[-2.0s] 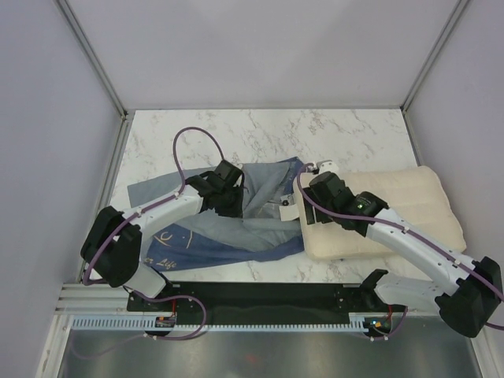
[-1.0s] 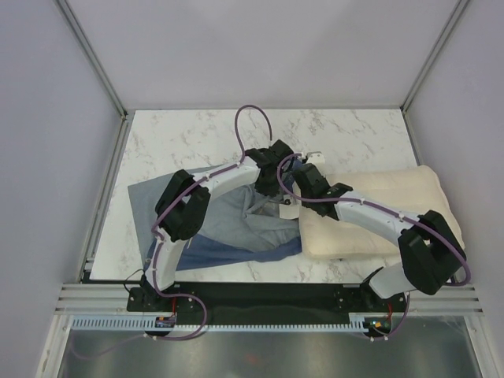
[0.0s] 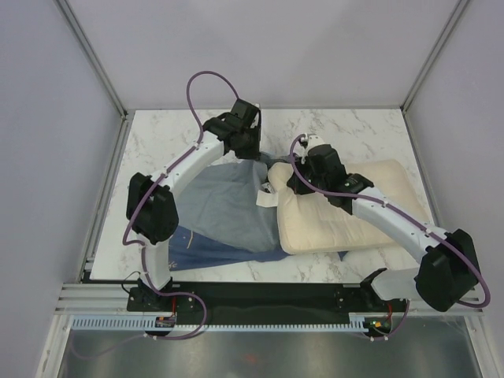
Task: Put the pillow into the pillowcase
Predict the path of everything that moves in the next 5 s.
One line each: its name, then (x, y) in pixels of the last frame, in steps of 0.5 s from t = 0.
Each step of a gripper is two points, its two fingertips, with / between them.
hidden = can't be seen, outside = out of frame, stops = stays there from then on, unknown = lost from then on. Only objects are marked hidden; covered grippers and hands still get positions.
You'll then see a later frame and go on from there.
cream pillow: (350, 206) (341, 200) (342, 196) (343, 194) (343, 192) (342, 191) (346, 182) (351, 171) stops
blue pillowcase: (223, 213) (224, 211) (225, 208) (226, 208) (227, 207) (228, 203) (232, 197) (236, 193) (238, 190) stops
robot's left gripper: (259, 159)/(259, 159) (273, 167)/(273, 167) (276, 173)/(276, 173) (278, 164)/(278, 164) (271, 160)/(271, 160) (267, 164)/(267, 164) (259, 165)/(266, 164) (266, 190)/(280, 192) (255, 198)/(275, 197) (265, 191)/(283, 181) (264, 188)/(283, 178)
robot's right gripper: (289, 183)/(289, 183) (281, 171)/(281, 171) (283, 159)/(283, 159) (290, 170)/(312, 168) (278, 217)/(302, 206) (286, 204)/(286, 204) (300, 174)/(300, 174) (302, 163)/(302, 163) (305, 158)/(305, 158) stops

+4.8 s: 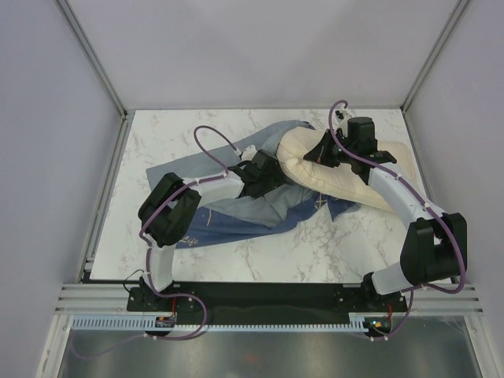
cream pillow: (350, 169) (350, 169) (350, 169) (350, 169) (349, 167) (347, 165) (344, 162) (340, 170) (339, 178) stops
blue pillowcase: (239, 188) (239, 188) (239, 188) (239, 188) (237, 189) (235, 191) (233, 195) (234, 207) (236, 214) stops
robot's left gripper: (265, 192)/(283, 182) (271, 179)/(271, 179) (252, 184)/(271, 177) (263, 178)/(269, 176) (266, 180)/(266, 180) (268, 166)/(268, 166) (297, 193)/(297, 193) (286, 169)/(288, 169) (260, 173)/(276, 172) (249, 169)/(274, 171) (257, 171)/(281, 173)
robot's right gripper: (306, 157)/(306, 157) (306, 157)/(306, 157) (306, 157)/(306, 157) (306, 157)/(306, 157) (308, 156)/(308, 156) (303, 160)/(303, 160) (289, 172)/(289, 172) (286, 187)/(286, 187) (291, 197)/(293, 197) (312, 184)/(319, 185) (326, 175)/(349, 184)

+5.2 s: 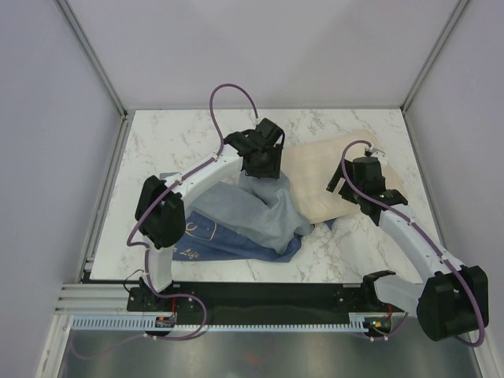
cream pillow: (339, 178) (334, 180) (328, 189) (327, 197) (326, 198) (315, 200) (283, 216) (290, 226) stops
blue pillowcase: (236, 214) (232, 211) (218, 204) (215, 200) (210, 201) (208, 194) (220, 159) (245, 154) stops
robot's left gripper: (260, 176)/(277, 177) (276, 165)/(276, 165) (281, 153)/(281, 153) (265, 142)/(286, 148) (271, 162)/(286, 167) (271, 167)/(271, 167) (280, 165)/(281, 165) (257, 166)/(272, 173) (222, 184)/(248, 189) (212, 213)/(235, 212) (207, 213)/(228, 208)
robot's right gripper: (330, 184)/(354, 194) (334, 199)/(334, 199) (300, 218)/(304, 219) (307, 185)/(331, 188) (346, 183)/(368, 196) (335, 202)/(335, 202) (288, 217)/(304, 217) (321, 173)/(341, 179) (311, 195)/(332, 200) (275, 227)/(299, 218) (249, 272)/(272, 254)

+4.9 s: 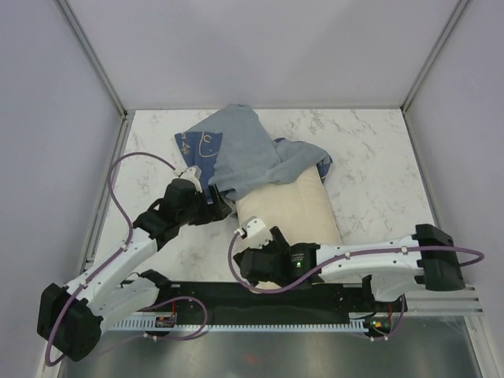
cream pillow: (290, 226) (289, 223) (289, 213) (289, 210) (290, 206) (293, 204) (291, 203) (273, 211) (271, 213) (256, 218) (255, 220)
blue pillowcase: (245, 154) (245, 153) (246, 150) (247, 150) (250, 148) (254, 147) (250, 151) (234, 164) (229, 161) (231, 156) (234, 156)
robot's left gripper: (209, 214)/(230, 209) (207, 216)/(226, 210) (217, 217)/(234, 211) (226, 206)/(242, 199) (238, 201)/(255, 193) (262, 195)/(262, 195) (259, 210)/(259, 210) (242, 225)/(242, 225) (226, 218)/(226, 218) (214, 202)/(214, 202) (188, 197)/(202, 187)
robot's right gripper: (249, 269)/(273, 251) (260, 260)/(268, 254) (268, 230)/(268, 230) (267, 220)/(267, 220) (270, 208)/(270, 208) (274, 199)/(274, 199) (278, 193)/(278, 193) (264, 193)/(264, 193) (257, 203)/(271, 196) (302, 177)/(322, 176) (311, 178)/(327, 183)

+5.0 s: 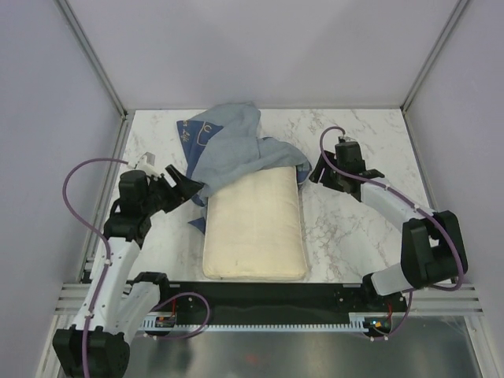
cream pillow: (255, 220) (255, 220) (253, 220) (249, 219) (242, 210) (235, 197) (237, 197) (236, 196) (229, 193) (235, 197) (241, 198)
blue pillowcase: (234, 156) (234, 156) (234, 155) (234, 153) (239, 152) (246, 153) (246, 155) (245, 158) (245, 159) (247, 161) (248, 162)
robot's left gripper: (186, 196)/(202, 186) (232, 209)/(258, 212) (266, 225)/(294, 237) (271, 229)/(289, 236) (259, 211)/(259, 211) (255, 192)/(255, 192) (259, 187)/(259, 187) (259, 183)/(259, 183) (252, 181)/(252, 181) (260, 181)/(260, 181) (268, 184)/(268, 184)
robot's right gripper: (310, 178)/(326, 183) (300, 172)/(314, 179) (304, 172)/(304, 172) (307, 175)/(307, 175) (310, 178)/(310, 178) (314, 188)/(325, 192) (295, 191)/(309, 192) (273, 205)/(290, 204) (274, 207)/(276, 206) (292, 213)/(292, 213) (302, 223)/(323, 226)

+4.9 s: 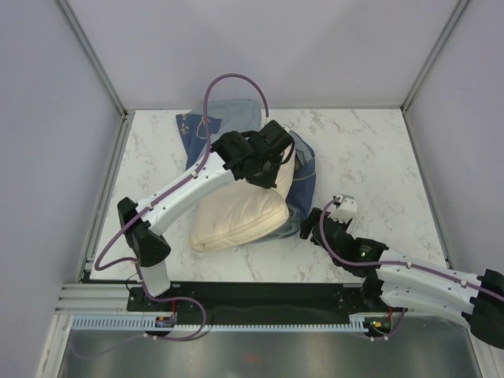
cream pillow: (241, 198) (240, 197) (238, 195) (237, 195) (237, 194) (238, 194) (238, 194) (238, 194) (241, 192) (271, 190) (285, 197)
blue pillowcase: (248, 162) (248, 163) (249, 163) (250, 164) (253, 165) (251, 164) (250, 164) (254, 163) (264, 168) (266, 163) (269, 158)
robot's left gripper: (268, 184)/(268, 184) (267, 182)/(267, 182) (262, 179)/(262, 179) (261, 178)/(261, 178) (261, 178)/(261, 178) (262, 179)/(262, 179) (262, 179)/(262, 179) (261, 180)/(261, 180) (264, 181)/(264, 181) (304, 177)/(304, 177) (311, 180)/(311, 180)
robot's right gripper: (301, 223)/(322, 228) (294, 209)/(313, 209) (283, 205)/(297, 204) (300, 201)/(300, 201) (322, 207)/(335, 215) (302, 204)/(319, 204) (286, 201)/(302, 200) (315, 183)/(315, 183) (340, 202)/(340, 202) (332, 206)/(332, 206) (331, 218)/(334, 219)

